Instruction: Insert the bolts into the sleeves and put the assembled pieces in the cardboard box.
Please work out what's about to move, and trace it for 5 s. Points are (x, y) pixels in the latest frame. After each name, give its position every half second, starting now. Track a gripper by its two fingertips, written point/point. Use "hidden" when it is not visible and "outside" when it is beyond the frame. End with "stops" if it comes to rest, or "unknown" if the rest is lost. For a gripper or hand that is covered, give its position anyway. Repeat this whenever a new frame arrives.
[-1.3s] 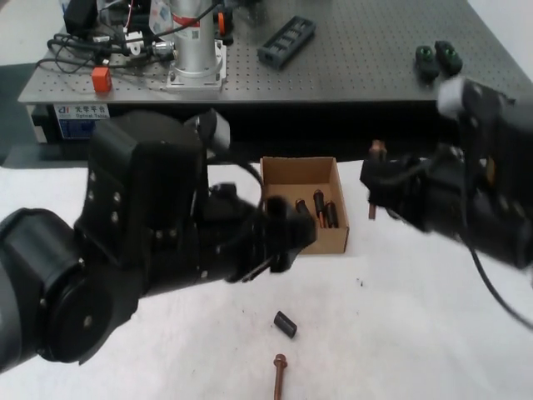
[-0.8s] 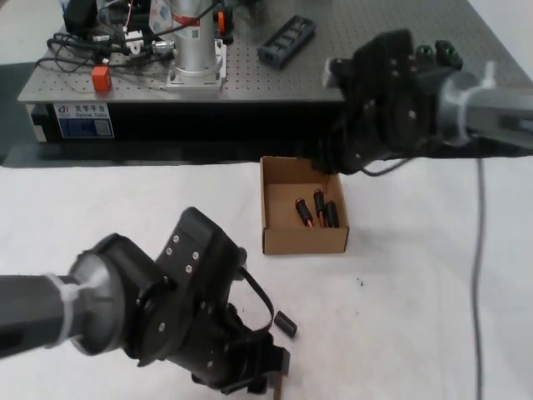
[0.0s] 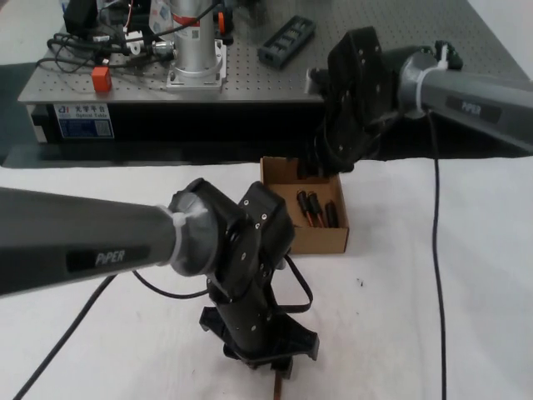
copper bolt: (279, 380) hidden (272, 381) (208, 344) (154, 302) (160, 264) (236, 217) (254, 217) (259, 226) stops
black sleeve: hidden (286, 324) (286, 324) (286, 324) (286, 324) hidden (278, 347) (270, 303) (267, 296) (270, 292) (271, 292)
left gripper: (286, 375)/(252, 367) (281, 390)/(259, 385) (276, 394)/(267, 392) (213, 351)/(202, 347) (159, 306)/(149, 301) (168, 265)/(159, 259) (247, 221)/(241, 212) (265, 222)/(260, 213) (270, 231)/(265, 221) stops
right gripper: (303, 176)/(323, 173) (314, 122)/(337, 118) (332, 132)/(353, 128) (315, 228)/(333, 219) (290, 305)/(306, 294) (284, 340)/(299, 331) (272, 363)/(278, 350) (258, 322)/(261, 309) (256, 314)/(258, 302) (260, 309)/(262, 296) (260, 309)/(262, 297)

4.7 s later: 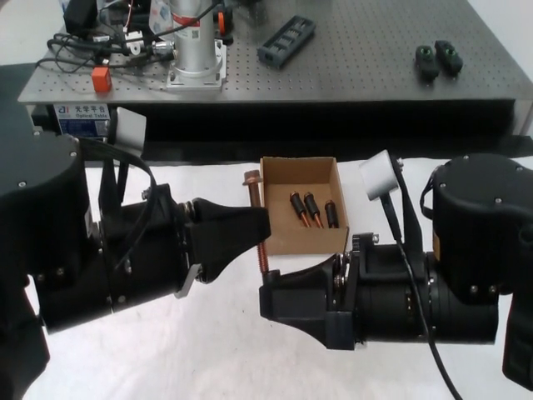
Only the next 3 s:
copper bolt: (258, 222) (261, 224) (261, 212) (264, 221) (276, 217) (288, 213) (300, 209)
black sleeve: (272, 290) (270, 294) (267, 285) (272, 260) hidden hidden hidden
left gripper: (269, 227)/(266, 217) (272, 229)/(267, 219) (272, 217)/(267, 206) (276, 229)/(272, 217) (253, 247)/(245, 230) (231, 264)/(219, 242) (208, 282)/(193, 254)
right gripper: (261, 306)/(264, 293) (258, 312)/(261, 299) (256, 302)/(258, 288) (265, 276)/(267, 262) (274, 251)/(280, 241) (283, 227)/(292, 220) (292, 202)/(305, 198)

